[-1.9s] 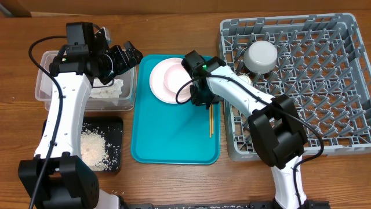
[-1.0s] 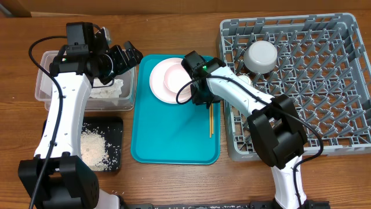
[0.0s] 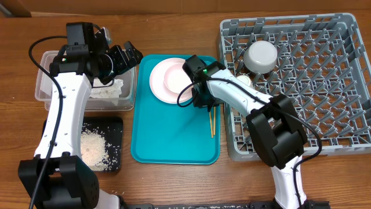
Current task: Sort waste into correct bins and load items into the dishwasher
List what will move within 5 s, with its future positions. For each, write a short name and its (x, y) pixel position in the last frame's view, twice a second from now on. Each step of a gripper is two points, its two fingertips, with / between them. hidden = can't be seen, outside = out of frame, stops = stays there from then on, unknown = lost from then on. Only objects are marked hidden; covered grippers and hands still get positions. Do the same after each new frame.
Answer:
wooden chopstick: (209, 106) (208, 105) (212, 96) (231, 88) (249, 90) (267, 92) (273, 102) (263, 119) stops
robot's right gripper: (206, 103)/(211, 103) (210, 106)/(210, 106) (209, 95)/(209, 95) (238, 79)/(238, 79) (274, 76)/(275, 76) (280, 89)/(281, 89) (273, 90)/(279, 89) (246, 88)/(271, 88) (230, 85)/(243, 88) (200, 92)/(204, 92) (204, 92)/(209, 92)

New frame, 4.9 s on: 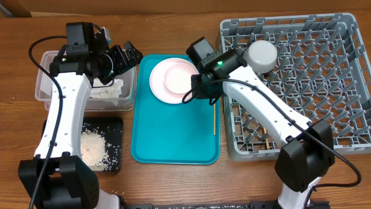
wooden chopstick: (214, 104) (214, 104) (214, 104) (214, 104) (214, 104) (213, 104) (211, 104) (216, 102) (225, 99) (239, 96) (257, 93)
robot's right gripper: (202, 93)/(207, 92) (207, 92)/(211, 92) (208, 96)/(213, 96) (209, 96)/(214, 96) (211, 104)/(217, 104) (210, 108)/(217, 108) (211, 108)/(213, 108) (214, 107)/(214, 107) (218, 95)/(218, 95) (245, 91)/(245, 91) (269, 90)/(269, 90)

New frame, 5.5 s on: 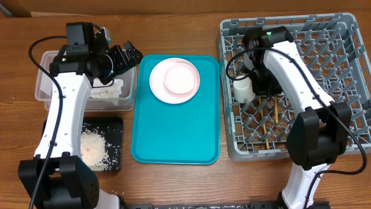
wooden chopstick: (275, 91) (270, 99) (266, 107) (263, 113) stops
small pink bowl: (180, 78) (180, 78) (180, 78) (180, 78) (180, 78) (180, 78) (180, 78) (180, 78) (180, 78) (178, 83) (197, 65)
robot's right gripper: (276, 95)/(276, 95) (273, 100)/(274, 100) (271, 101)/(274, 100) (254, 92)/(257, 92) (247, 80)/(248, 80) (204, 64)/(211, 64) (187, 73)/(196, 72) (190, 75)/(198, 75) (191, 80)/(199, 80) (195, 82)/(195, 82) (209, 67)/(209, 67)

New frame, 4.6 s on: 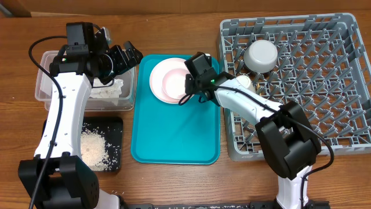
small pink bowl: (177, 84) (202, 60) hidden hidden (299, 111) (301, 114) (302, 114) (302, 114) (301, 114) (300, 111) (292, 98)
robot's right gripper: (195, 82)/(195, 82) (224, 61)/(224, 61) (317, 89)/(317, 89) (336, 103)/(336, 103) (320, 108)/(321, 108) (307, 103)/(323, 101) (283, 91)/(297, 90) (281, 97)/(290, 98) (284, 105)/(292, 106) (288, 108)/(288, 108) (277, 88)/(277, 88)

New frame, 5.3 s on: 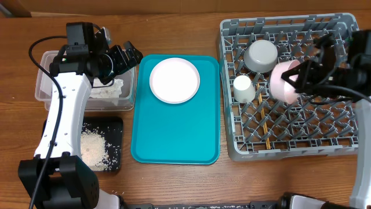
small pink bowl: (285, 82) (269, 84) (267, 81) (267, 78) (275, 82) (281, 89) (283, 91) (284, 92) (284, 95) (283, 98) (283, 98)
robot's right gripper: (282, 77)/(282, 77) (275, 80)/(275, 80) (273, 78)/(273, 78) (273, 76)/(273, 76) (280, 78)/(280, 78) (296, 90)/(296, 91) (304, 94)/(304, 94) (298, 74)/(298, 74) (286, 85)/(286, 85) stops

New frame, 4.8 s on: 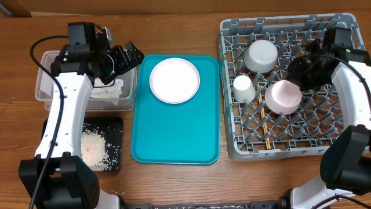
pale pink plate: (174, 81) (174, 81) (174, 81) (174, 81) (174, 81) (174, 81) (174, 81) (175, 79) (192, 65) (259, 40) (303, 43)
robot's right gripper: (287, 78)/(287, 78) (288, 96)/(288, 97) (278, 66)/(280, 67) (204, 70)/(209, 69) (190, 73)/(199, 72) (193, 75)/(201, 75) (195, 82)/(203, 81) (200, 81)/(200, 81) (217, 54)/(217, 54) (299, 35)/(299, 35) (344, 25)/(344, 25)

